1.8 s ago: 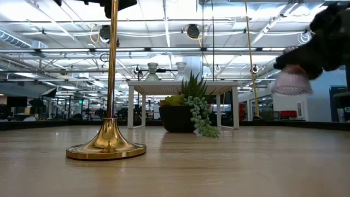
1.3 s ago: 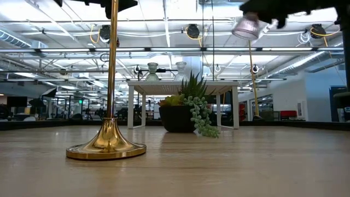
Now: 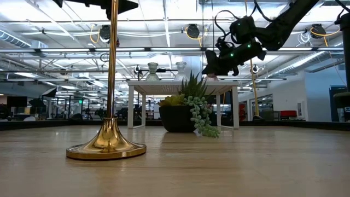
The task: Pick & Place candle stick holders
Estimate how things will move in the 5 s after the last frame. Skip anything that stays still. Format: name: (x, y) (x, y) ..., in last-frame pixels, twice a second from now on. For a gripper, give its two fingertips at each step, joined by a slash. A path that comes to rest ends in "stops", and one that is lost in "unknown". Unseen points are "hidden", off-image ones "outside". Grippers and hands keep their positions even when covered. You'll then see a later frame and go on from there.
robot's left gripper: (139, 6)/outside (139, 9)/(139, 1) (138, 15)/(138, 7) (124, 22)/(115, 11) (116, 1)/outside (99, 30)/(79, 21) (62, 5)/outside outside outside outside outside
robot's right gripper: (203, 71)/(207, 72) (203, 71)/(208, 72) (202, 55)/(208, 57) (206, 34)/(210, 38) (205, 16)/(205, 24) (208, 3)/(205, 13) stops

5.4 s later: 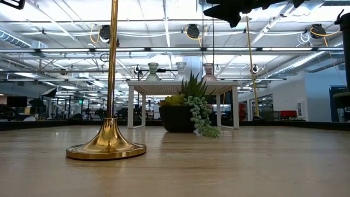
tall gold candlestick: hidden hidden hidden hidden hidden hidden (83, 45) (125, 36) (147, 37) (145, 44) (145, 45)
robot's left gripper: outside outside outside outside outside outside outside outside (152, 22)/(152, 22) (151, 28)/(152, 27) (151, 29)/(152, 28)
robot's right gripper: (208, 2)/(205, 13) (208, 1)/(205, 13) outside/(205, 11) outside/(204, 7) outside/(204, 7) outside/(203, 6) (195, 8)/(194, 18) (193, 11)/(192, 20) stops

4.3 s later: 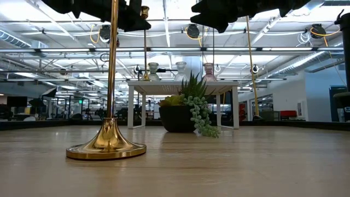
tall gold candlestick: (111, 78) (111, 78) (111, 78) (111, 78) (111, 78) (111, 78) (111, 78) (111, 78) (111, 78) (111, 78) (126, 72)
robot's left gripper: (150, 28)/(151, 27) (151, 29)/(152, 28) (150, 29)/(153, 27) (147, 38)/(152, 36) (133, 41)/(140, 40) (124, 26)/(130, 23) (119, 39)/(124, 37) (120, 38)/(115, 27) (104, 27)/(77, 8) (120, 50)/(91, 24) (131, 55)/(106, 44)
robot's right gripper: (194, 11)/(192, 21) (194, 11)/(192, 21) (194, 11)/(192, 20) (194, 11)/(193, 21) (193, 14)/(193, 23) (184, 51)/(184, 51) (195, 32)/(195, 32) (243, 14)/(235, 22) (270, 11)/(251, 26) (281, 4)/(261, 20) (281, 5)/(262, 20)

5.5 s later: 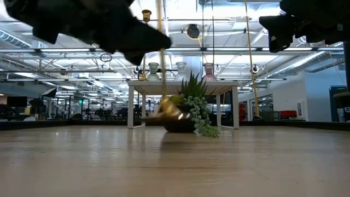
tall gold candlestick: (163, 58) (188, 31) (185, 31) (178, 38) (175, 42) stops
robot's left gripper: (169, 45)/(168, 44) (193, 19)/(194, 18) (185, 36)/(186, 36) (181, 46)/(181, 46) (179, 49)/(180, 48) (180, 50)/(181, 50) (179, 52)/(181, 51) (179, 52)/(182, 51) (178, 52)/(184, 50) (179, 51)/(185, 49) (177, 55)/(183, 52)

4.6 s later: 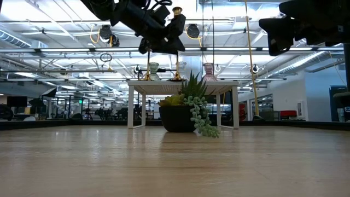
robot's left gripper: (178, 52)/(184, 50) (177, 53)/(184, 51) (169, 39)/(176, 37) outside outside outside outside outside stops
robot's right gripper: (279, 9)/(261, 23) (279, 8)/(261, 23) (269, 14)/(255, 27) (218, 26)/(218, 29) (178, 60)/(178, 60) (177, 75)/(177, 75) (178, 76)/(178, 76) (186, 56)/(186, 56) (247, 38)/(242, 42) outside outside

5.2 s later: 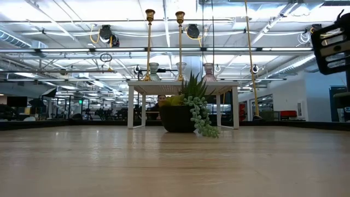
short gold candlestick: hidden hidden (335, 68) (241, 34) (204, 35) (213, 54) (214, 58) stops
robot's left gripper: outside outside outside outside outside outside outside outside outside (76, 13)/(74, 12) (67, 6)/(64, 5)
robot's right gripper: outside outside outside (208, 10)/(207, 11) (204, 33)/(204, 34) (210, 58)/(211, 58) (212, 60)/(214, 61) (212, 53)/(217, 55) (236, 33)/(238, 37) (262, 19)/(259, 25) (272, 13)/(267, 19)

